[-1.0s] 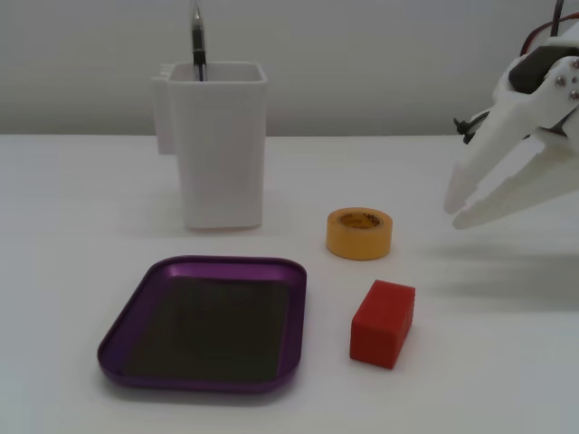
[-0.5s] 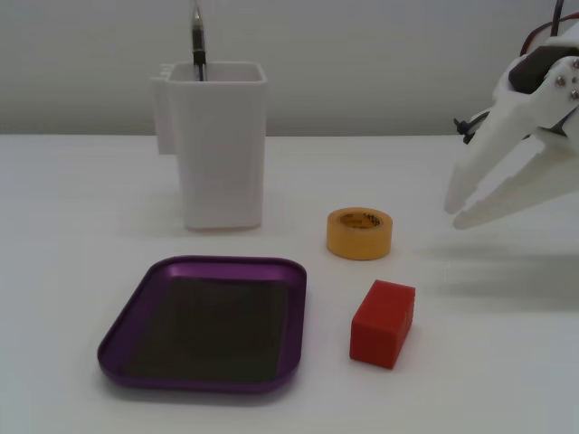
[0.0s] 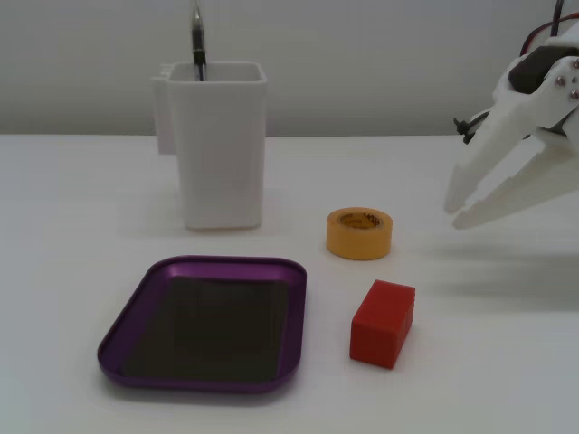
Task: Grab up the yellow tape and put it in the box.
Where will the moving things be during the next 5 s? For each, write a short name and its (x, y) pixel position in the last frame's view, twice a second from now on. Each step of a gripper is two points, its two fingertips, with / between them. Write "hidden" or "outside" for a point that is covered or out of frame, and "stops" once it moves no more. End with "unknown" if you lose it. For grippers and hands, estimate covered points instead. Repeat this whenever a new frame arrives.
yellow tape roll: (359, 233) (359, 233) (359, 233) (359, 233) (359, 233) (363, 234) (384, 236) (407, 224) (411, 184) (311, 247) (265, 276)
white robot gripper: (450, 211)/(456, 224) (451, 212)/(458, 226) (447, 209)/(456, 224) (424, 195)/(445, 213) (389, 204)/(438, 212) (366, 214)/(432, 214) (392, 226)/(435, 230) (421, 223)/(445, 231) (429, 183)/(454, 196) (331, 244)/(360, 253) (286, 262)/(319, 267)

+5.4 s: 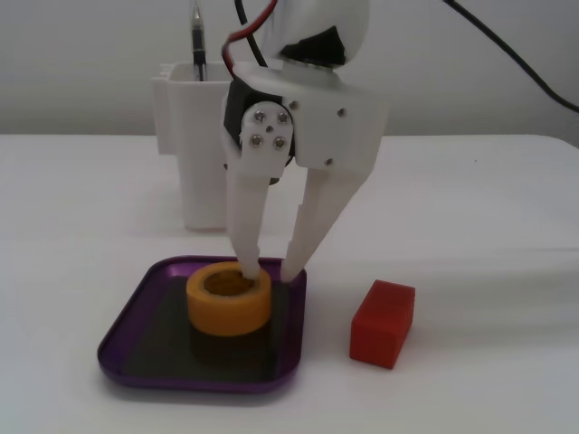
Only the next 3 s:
white robot gripper: (251, 276)/(287, 278) (250, 117)/(318, 129) (385, 114)/(444, 133) (434, 177)/(485, 202) (453, 244)/(499, 274) (483, 253)/(507, 272) (500, 258)/(512, 270)

